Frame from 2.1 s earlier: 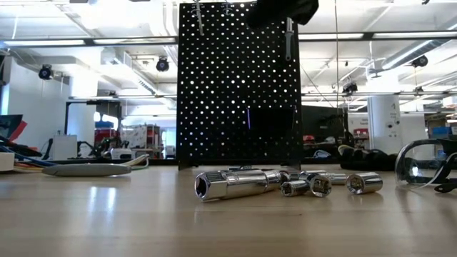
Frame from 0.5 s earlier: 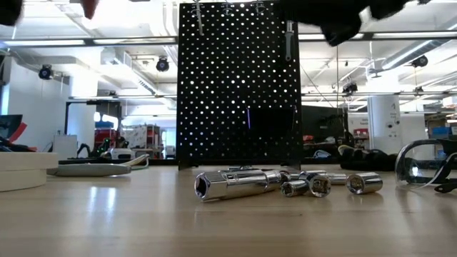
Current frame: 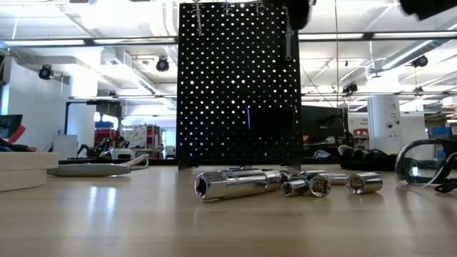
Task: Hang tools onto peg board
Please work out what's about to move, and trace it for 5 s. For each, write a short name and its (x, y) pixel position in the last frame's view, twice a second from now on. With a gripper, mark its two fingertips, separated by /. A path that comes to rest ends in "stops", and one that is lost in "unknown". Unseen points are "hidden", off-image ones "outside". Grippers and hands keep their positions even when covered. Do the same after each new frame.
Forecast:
red T-handle hex key: hidden hidden hidden (223, 17) (228, 5) (228, 3) (228, 2) (233, 3) hidden hidden hidden
robot's right gripper: outside outside outside (226, 26)/(227, 28) (240, 3)/(239, 8) (241, 4)/(239, 9) outside/(245, 2) outside outside/(270, 10) outside outside/(286, 3)

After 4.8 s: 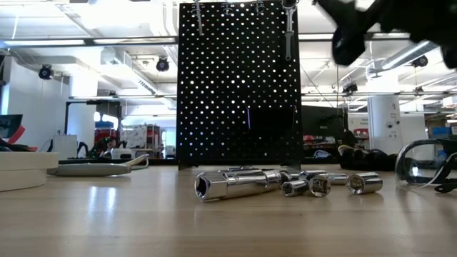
red T-handle hex key: hidden hidden (213, 147) (208, 154) (200, 166) (191, 178) (191, 178) (191, 178) (193, 177) (239, 56) (261, 22)
robot's left gripper: outside outside outside outside (163, 59)/(163, 59) (226, 80)/(226, 80) (172, 130)/(172, 130) (168, 189)/(152, 197) (171, 193)/(166, 195) (230, 50)/(226, 35) outside
robot's right gripper: outside outside outside outside (300, 52)/(300, 52) (341, 62)/(341, 62) (318, 93)/(318, 93) (311, 102)/(310, 104) (301, 85)/(299, 89) outside outside

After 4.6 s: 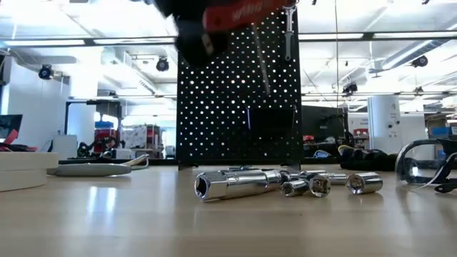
red T-handle hex key: (250, 26) (264, 21) (278, 16) hidden hidden hidden hidden (258, 3) (261, 2) (260, 5) (258, 9)
robot's left gripper: (240, 22)/(237, 4) outside outside outside outside (183, 23)/outside (179, 36)/(177, 15) (173, 44)/(170, 26) (172, 48)/(170, 31) (172, 49)/(170, 32) (169, 53)/(167, 37)

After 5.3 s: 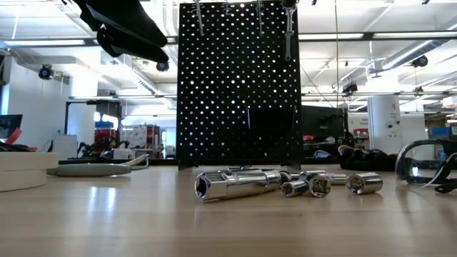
clear safety glasses with black frame: (433, 166) (433, 166) (433, 166) (433, 166) (433, 166) (433, 166) (433, 166) (433, 166) (427, 156) (414, 134) hidden
robot's left gripper: (166, 59)/(164, 44) (167, 59)/(165, 43) (161, 63)/(159, 49) (126, 76)/(123, 68) (111, 121)/(110, 119) (131, 129)/(136, 130) (161, 135)/(167, 136) (197, 121)/(200, 116) (198, 111)/(199, 105) (194, 118)/(195, 113) (198, 109)/(199, 102)
robot's right gripper: outside outside outside outside (327, 18)/(326, 21) (327, 84)/(327, 85) (339, 121)/(338, 122) (356, 130)/(356, 133) (406, 113)/(412, 132) (445, 173)/(453, 185) outside/(372, 4)

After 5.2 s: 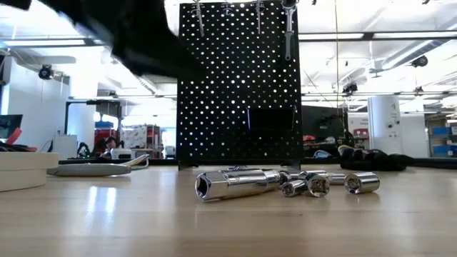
robot's left gripper: (200, 79)/(204, 71) outside outside outside outside outside outside (161, 7)/(161, 7) (155, 25)/(155, 25) stops

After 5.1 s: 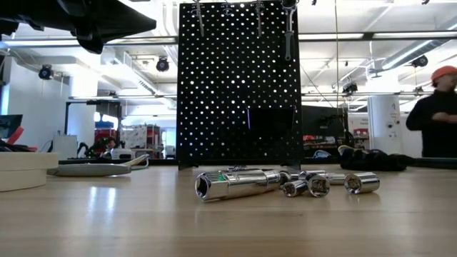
clear safety glasses with black frame: hidden (230, 0) (227, 0) (228, 0) (226, 0) (224, 1) (224, 1) (221, 10) (224, 14) stops
robot's left gripper: (155, 23)/(155, 23) (155, 23)/(155, 23) (155, 24)/(155, 24) (155, 25)/(155, 25) (155, 28)/(155, 28) (154, 31)/(154, 31) (151, 32)/(151, 32) (146, 34)/(146, 34) (145, 38)/(145, 38) (143, 44)/(143, 44) outside

